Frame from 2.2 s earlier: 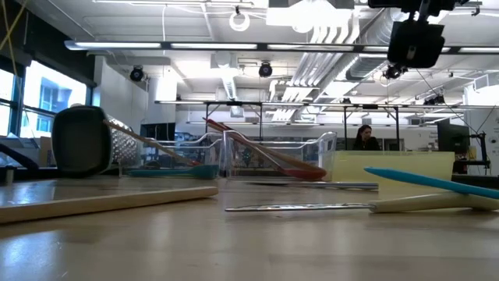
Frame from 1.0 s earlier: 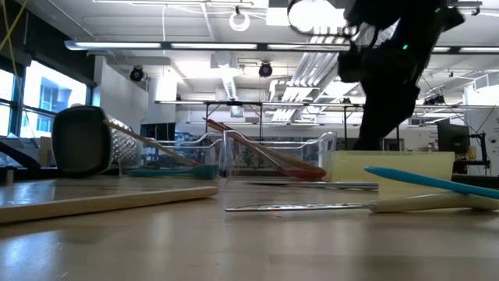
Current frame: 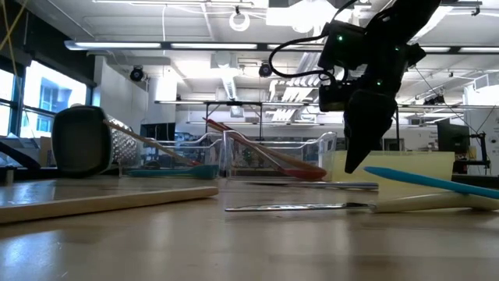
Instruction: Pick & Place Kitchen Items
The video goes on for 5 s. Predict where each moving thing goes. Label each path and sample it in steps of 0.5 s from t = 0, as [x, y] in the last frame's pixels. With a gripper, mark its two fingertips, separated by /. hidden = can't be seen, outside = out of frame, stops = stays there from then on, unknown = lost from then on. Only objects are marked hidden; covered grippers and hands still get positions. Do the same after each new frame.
silver metal knife: [310, 184] [310, 184] [310, 184] [310, 183] [329, 172] [361, 146] [376, 110] [386, 111] [391, 137] hidden hidden
robot's right gripper: [347, 169]/[348, 171] [356, 195]/[354, 194] [363, 203]/[362, 201] [370, 202]/[370, 201] [370, 190]/[370, 190] [381, 134]/[381, 134] [391, 88]/[391, 88] [399, 109]/[400, 109] [403, 136]/[404, 136] [416, 150]/[417, 149] [414, 151]/[416, 149]

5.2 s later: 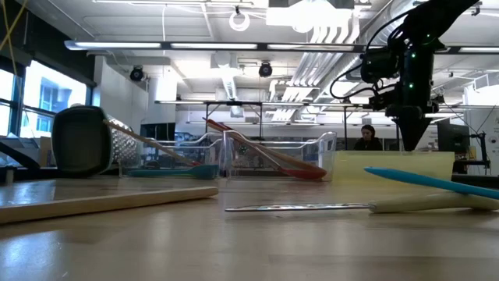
robot's right gripper: [411, 151]/[413, 149] [408, 151]/[411, 150] [402, 151]/[408, 148] [396, 149]/[403, 143] [362, 111]/[372, 109] [328, 30]/[329, 60] outside outside outside/[397, 21] [424, 53]/[427, 96] [403, 104]/[422, 118]

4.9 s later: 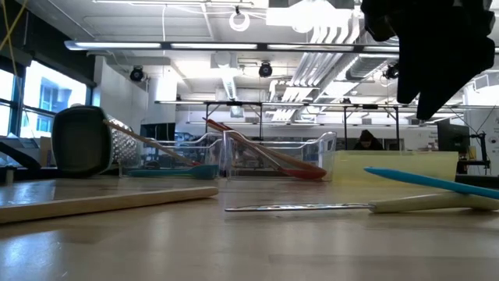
blue silicone spatula: [451, 185] [451, 185] [451, 185] [451, 185] [451, 185] [451, 185] [449, 184] [444, 183] [439, 167] [433, 99] [418, 25]
robot's right gripper: [405, 104]/[423, 118] [395, 107]/[416, 120] [394, 107]/[413, 122] [396, 161]/[416, 164] [397, 182]/[417, 182] [406, 202]/[419, 198] [409, 202]/[415, 200] [408, 202]/[410, 202] [400, 194]/[402, 193] [364, 124]/[365, 127] outside

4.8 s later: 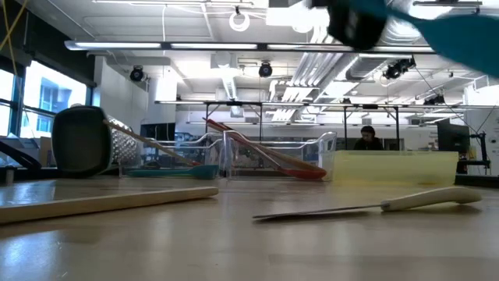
blue silicone spatula: [433, 30] [396, 19] [359, 9] [337, 2] [335, 2] [333, 2] [331, 2] [329, 2] [319, 6] [294, 7] [271, 6]
robot's right gripper: [312, 2]/[311, 11] outside outside outside outside outside outside outside outside outside outside

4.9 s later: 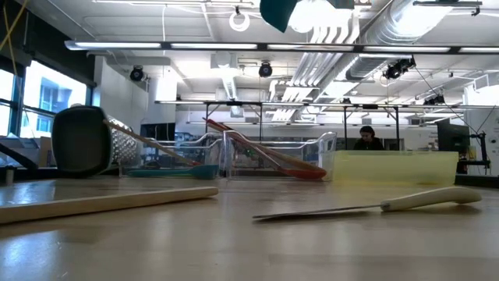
blue silicone spatula: [280, 6] [235, 3] [207, 6] [187, 11] [189, 26] [176, 46] [167, 72] [167, 101] [167, 129] [165, 142] [162, 147]
robot's left gripper: outside outside outside [202, 7]/[202, 7] [196, 27]/[196, 27] [180, 47]/[181, 47] [164, 66]/[165, 66] [177, 91]/[177, 91] [163, 132]/[163, 132] [164, 144]/[164, 144] [159, 144]/[159, 144]
robot's right gripper: outside outside outside/[368, 2] outside/[369, 6] [362, 12]/[354, 29] [342, 40]/[341, 53] [344, 65]/[343, 74] [345, 74]/[345, 82] [347, 76]/[347, 83] [341, 75]/[341, 82] [341, 73]/[342, 82]

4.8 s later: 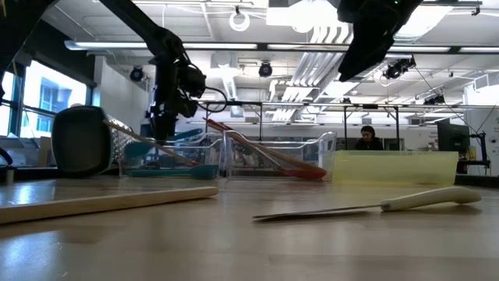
blue silicone spatula: [162, 143] [162, 153] [162, 163] [162, 169] stops
robot's left gripper: [163, 144]/[163, 144] [158, 144]/[159, 143] [153, 142]/[155, 141] [148, 92]/[151, 89] [124, 79]/[126, 76] [85, 114]/[87, 112] [108, 102]/[118, 86] [83, 30]/outside outside outside outside
robot's right gripper: [340, 74]/[341, 82] [342, 72]/[343, 83] [342, 72]/[343, 83] [346, 73]/[347, 85] [346, 71]/[345, 83] [349, 63]/[345, 77] [348, 60]/[345, 76] [376, 22]/[352, 55] outside/[338, 41] outside/[360, 25] outside

